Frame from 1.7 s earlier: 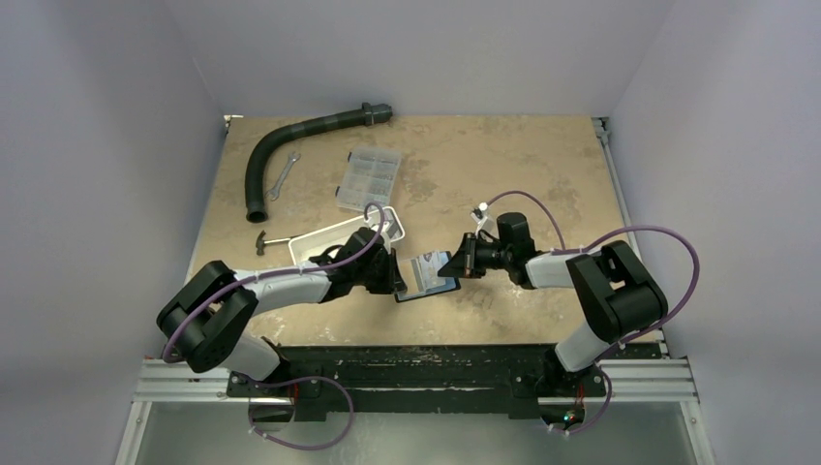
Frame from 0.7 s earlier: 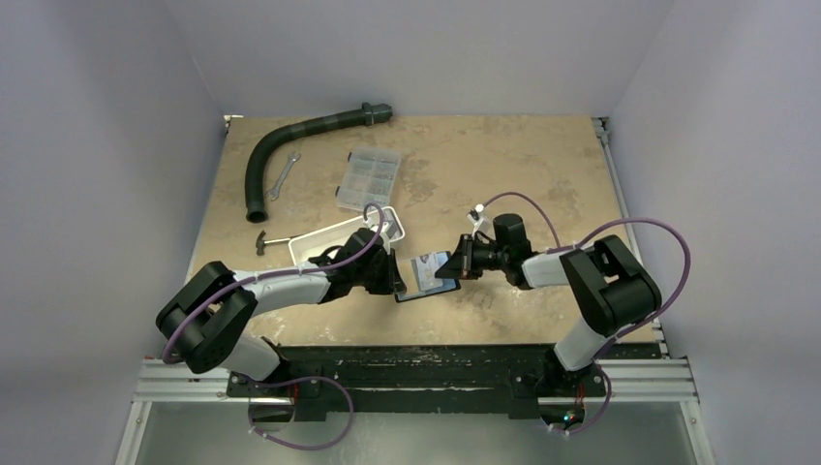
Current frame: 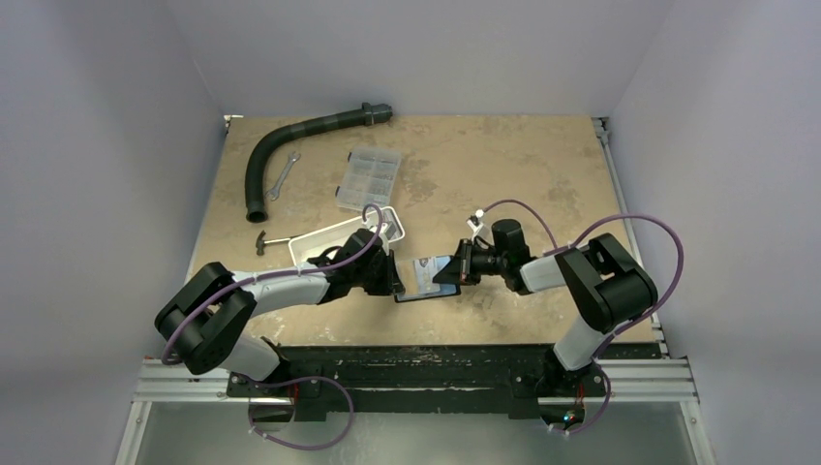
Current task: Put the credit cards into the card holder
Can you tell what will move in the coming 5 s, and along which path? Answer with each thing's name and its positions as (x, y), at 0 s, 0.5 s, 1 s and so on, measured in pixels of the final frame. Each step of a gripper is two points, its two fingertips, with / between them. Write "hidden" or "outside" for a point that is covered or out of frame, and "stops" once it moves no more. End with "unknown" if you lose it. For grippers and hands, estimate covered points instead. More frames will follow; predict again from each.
pale printed credit card: (432, 274) (437, 279) (439, 282) (438, 283) (433, 285) (427, 286) (425, 286) (423, 286) (418, 286) stops
robot's right gripper: (433, 280)/(433, 280) (438, 283)/(438, 283) (441, 287)/(441, 287) (438, 288)/(438, 288) (431, 291)/(431, 291) (426, 290)/(426, 290) (425, 291)/(425, 291) (423, 291)/(423, 291) (418, 289)/(418, 290) (416, 287)/(421, 289) (415, 291)/(427, 291)

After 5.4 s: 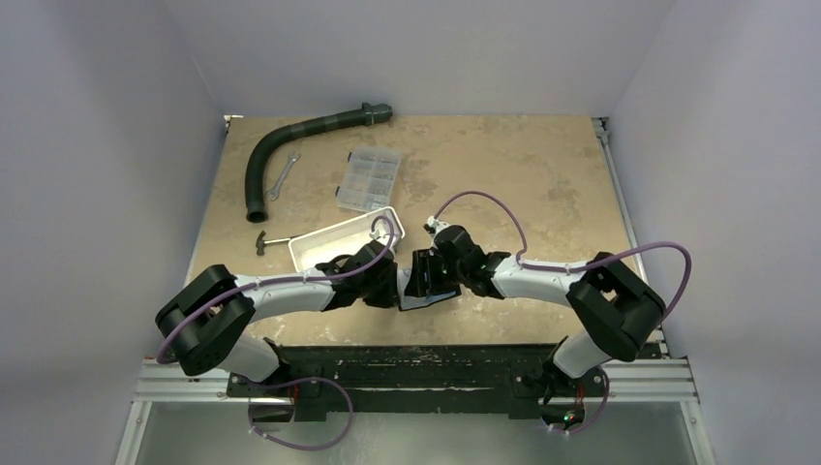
white rectangular tray: (346, 239) (346, 239) (346, 239) (346, 239) (346, 239) (346, 239) (349, 243) (353, 243) (358, 240) (367, 234) (369, 232)
robot's left gripper: (399, 301)/(400, 301) (394, 297)/(396, 297) (396, 291)/(398, 291) (399, 292)/(400, 292) (393, 287)/(399, 288) (379, 235)/(400, 234) (379, 233)/(403, 228) (395, 226)/(412, 221) (402, 222)/(407, 221) (401, 220)/(402, 219) (393, 216)/(394, 216)
robot's right gripper: (405, 293)/(421, 290) (405, 293)/(425, 289) (406, 288)/(427, 285) (401, 292)/(421, 286) (410, 281)/(433, 274) (424, 267)/(450, 261) (434, 272)/(460, 266) (436, 278)/(463, 272) stops

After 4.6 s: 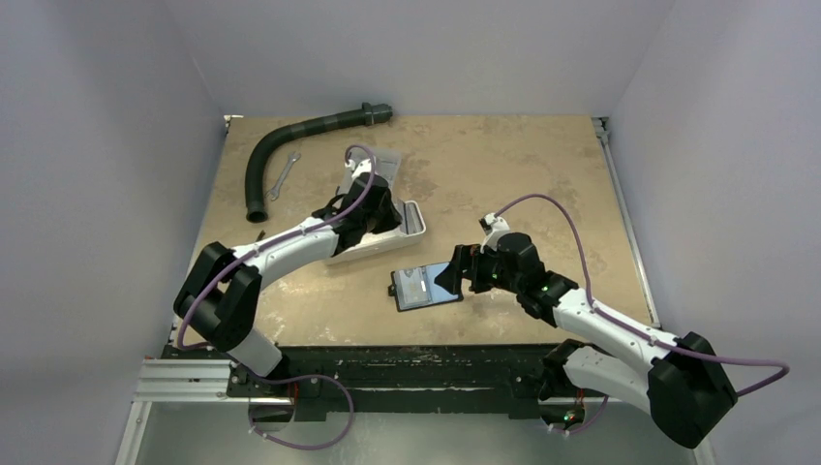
grey credit card with black stripe: (399, 220) (400, 218) (421, 234) (430, 245) (422, 260) (415, 269) (411, 278) (414, 286) (418, 288) stops
robot's left gripper: (399, 218)/(401, 217) (398, 219)/(399, 219) (415, 242)/(416, 242) (417, 249)/(420, 250) (421, 257)/(424, 259) (424, 264)/(424, 265) (409, 279)/(411, 279) (415, 286)/(416, 286) (420, 284)/(421, 284) stops
robot's right gripper: (436, 279)/(463, 274) (430, 275)/(454, 271) (428, 248)/(436, 247) (438, 247)/(438, 247) (433, 264)/(433, 264) (437, 267)/(438, 267) (447, 271)/(448, 271) stops

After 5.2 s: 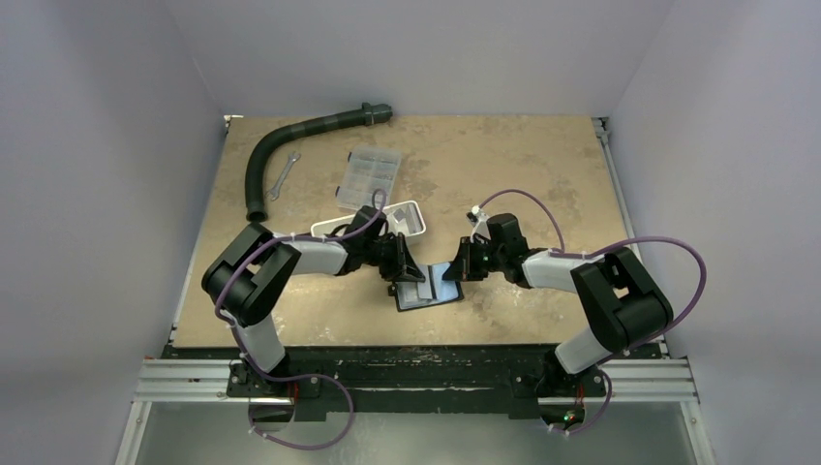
robot's left gripper: (422, 278)/(423, 277) (425, 280)/(430, 279) (414, 275)/(433, 274) (414, 276)/(432, 275) (427, 285)/(442, 281) (422, 282)/(440, 280) (427, 284)/(446, 284) (403, 288)/(413, 289) (395, 296)/(400, 296) (396, 295)/(401, 296) (389, 293)/(396, 293)
robot's right gripper: (445, 276)/(445, 276) (445, 276)/(445, 276) (446, 278)/(446, 278) (446, 279)/(446, 279) (450, 273)/(450, 273) (450, 279)/(455, 280) (451, 278)/(462, 279) (448, 277)/(464, 279) (439, 276)/(451, 279) (424, 275)/(433, 278) (412, 283)/(422, 287)

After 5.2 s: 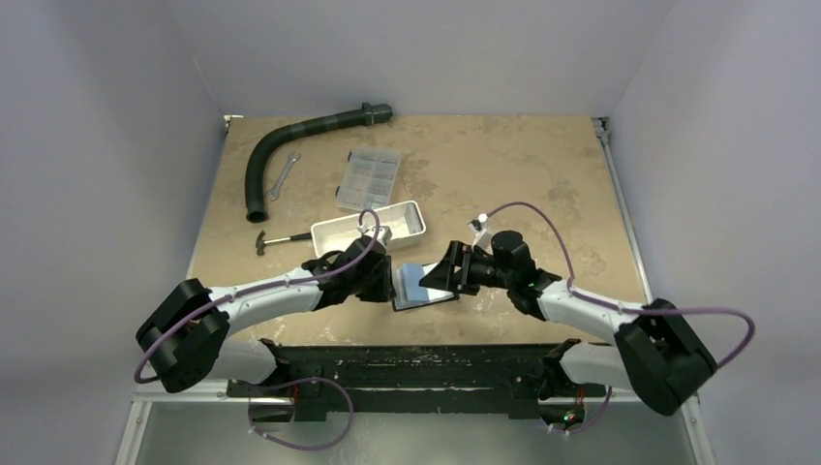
black card holder with clear sleeves: (423, 286) (423, 286) (417, 284) (409, 281) (409, 283) stops
robot's left gripper: (389, 293)/(395, 294) (386, 298)/(391, 299) (394, 294)/(399, 295) (393, 295)/(397, 296) (375, 289)/(389, 290) (372, 288)/(385, 288) (374, 283)/(392, 283) (380, 280)/(389, 280) (383, 279)/(385, 279) (391, 278)/(393, 278) (398, 276)/(399, 276)
robot's right gripper: (421, 281)/(438, 286) (436, 281)/(461, 289) (424, 283)/(444, 292) (407, 277)/(423, 284) (396, 280)/(411, 283) (403, 286)/(406, 287) stops

